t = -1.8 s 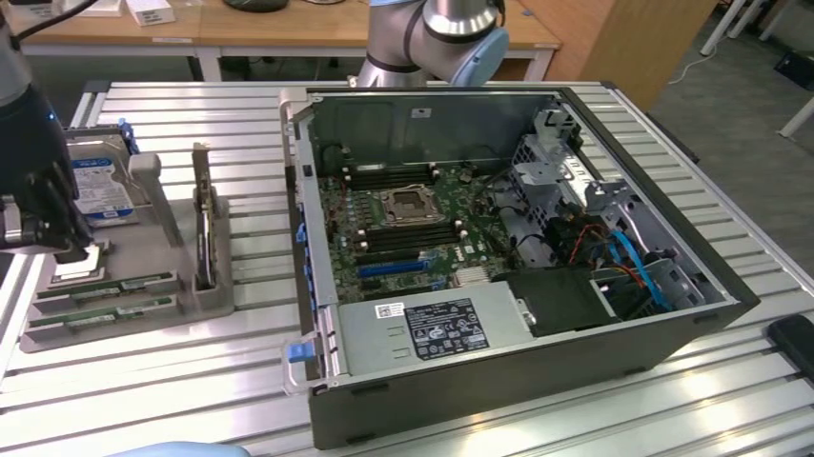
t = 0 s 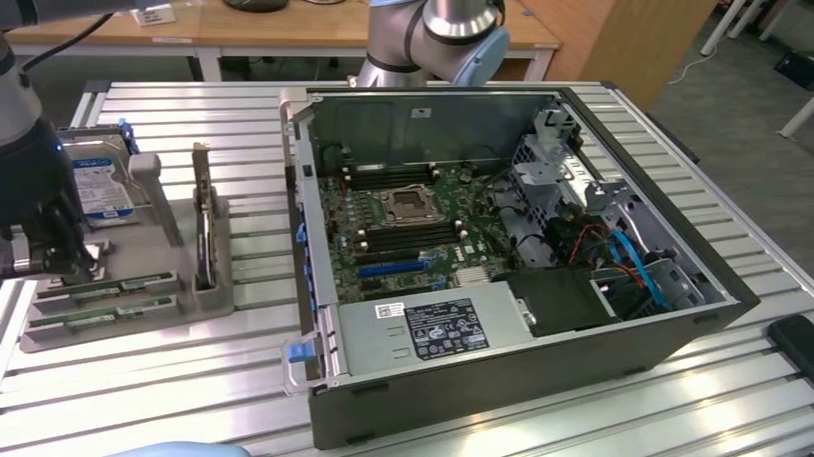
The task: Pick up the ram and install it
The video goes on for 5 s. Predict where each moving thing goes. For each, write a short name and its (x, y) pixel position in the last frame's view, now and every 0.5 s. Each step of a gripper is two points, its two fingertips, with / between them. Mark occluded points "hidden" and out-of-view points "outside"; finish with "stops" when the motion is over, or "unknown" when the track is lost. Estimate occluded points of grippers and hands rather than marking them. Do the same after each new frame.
gripper: (81, 268)/(80, 279) (84, 273)/(82, 284) (87, 278)/(85, 289) (90, 283)/(89, 294) (93, 287)/(91, 298) (93, 287)/(91, 298) (94, 288)/(93, 299) (96, 291)/(95, 301) (99, 292)/(97, 303) stops

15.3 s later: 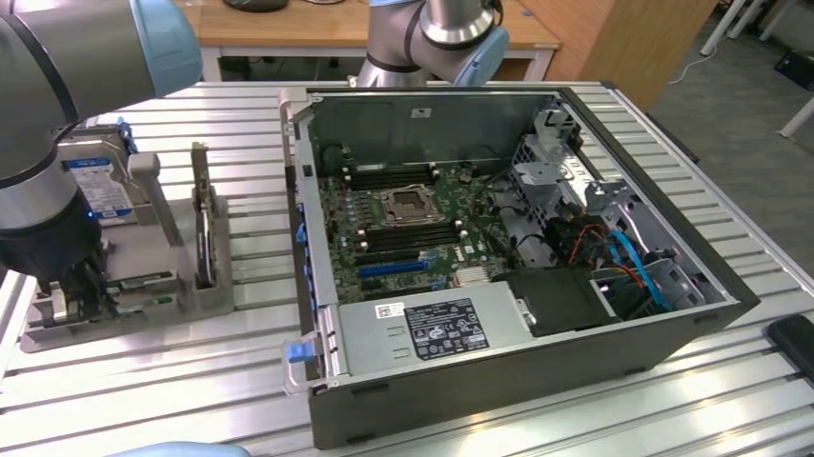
green RAM stick: (102, 315) (100, 312) (98, 310) (96, 308) (94, 306) (93, 303) (90, 300) (88, 297) (85, 293) (80, 288) (76, 283)
gripper: (103, 313)/(102, 316) (101, 311)/(101, 314) (99, 309)/(99, 312) (98, 307)/(98, 310) (96, 305)/(96, 308) (94, 301)/(93, 304) (91, 298)/(91, 301) (89, 295)/(88, 297) (86, 291)/(86, 294) (82, 286)/(82, 289) (78, 281)/(77, 283)

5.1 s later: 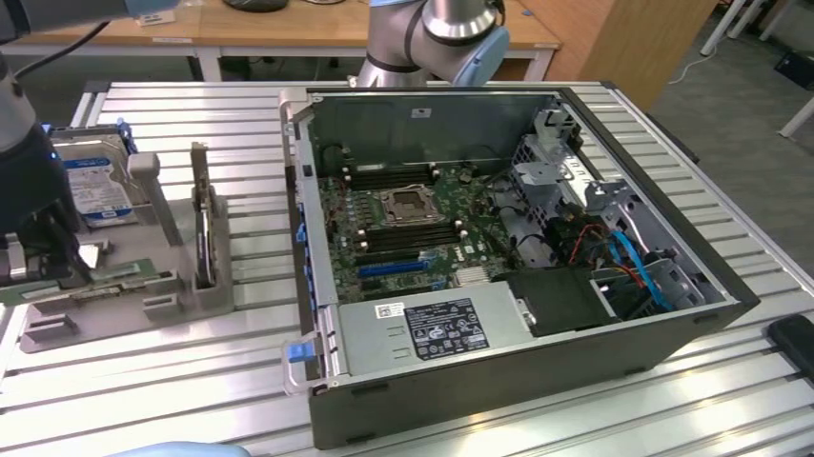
green RAM stick: (75, 282) (71, 275) (68, 271) (66, 268) (63, 265) (59, 261) (54, 255) (48, 248) (40, 238) (34, 230) (31, 223)
gripper: (77, 279)/(76, 282) (72, 273)/(72, 276) (68, 269)/(68, 271) (67, 267)/(67, 269) (65, 264)/(64, 266) (61, 258)/(60, 261) (56, 251)/(55, 254) (50, 244)/(49, 246) (43, 234)/(42, 237) (35, 224)/(34, 226) (27, 212)/(25, 215)

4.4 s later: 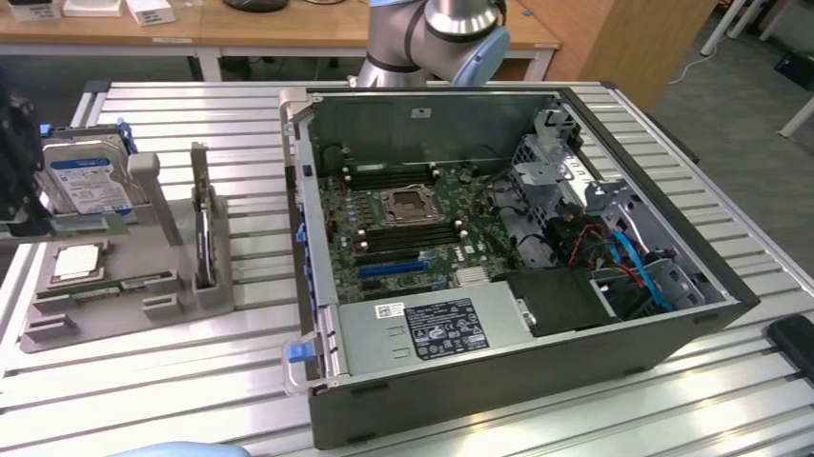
green RAM stick: (34, 231) (31, 225) (28, 218) (25, 212) (28, 208) (49, 206) (71, 204) (94, 203) (118, 200) (143, 197) (166, 194)
gripper: (37, 226)/(36, 229) (28, 215)/(27, 217) (21, 205)/(19, 207) (21, 204)/(19, 207) (34, 203)/(32, 206) (54, 202)/(52, 205) (77, 200)/(76, 203) (100, 199)/(99, 201) (127, 196)/(126, 199) (151, 193)/(150, 195) (172, 189)/(171, 192)

